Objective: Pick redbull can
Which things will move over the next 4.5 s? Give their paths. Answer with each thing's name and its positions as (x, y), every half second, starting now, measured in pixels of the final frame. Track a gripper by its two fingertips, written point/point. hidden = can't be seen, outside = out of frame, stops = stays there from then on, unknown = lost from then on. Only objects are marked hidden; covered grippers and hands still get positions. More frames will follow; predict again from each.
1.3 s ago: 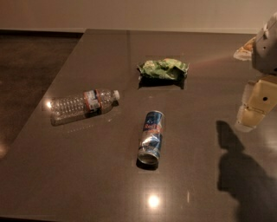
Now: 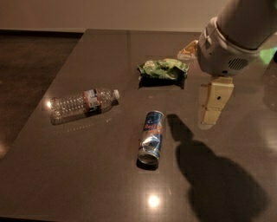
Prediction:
Red Bull can: (151, 138) (152, 138) (151, 138) (151, 138) (150, 137) (150, 138) (148, 136) (149, 131) (152, 120) (151, 107)
robot gripper: (178, 57)/(205, 127) (152, 67)/(188, 130) (135, 80)/(183, 135) (129, 91)/(183, 142) (125, 101)/(181, 148) (124, 109)/(176, 152) (135, 127)/(158, 147) (139, 124)/(158, 142) (143, 114)/(162, 133) (141, 99)/(161, 120)

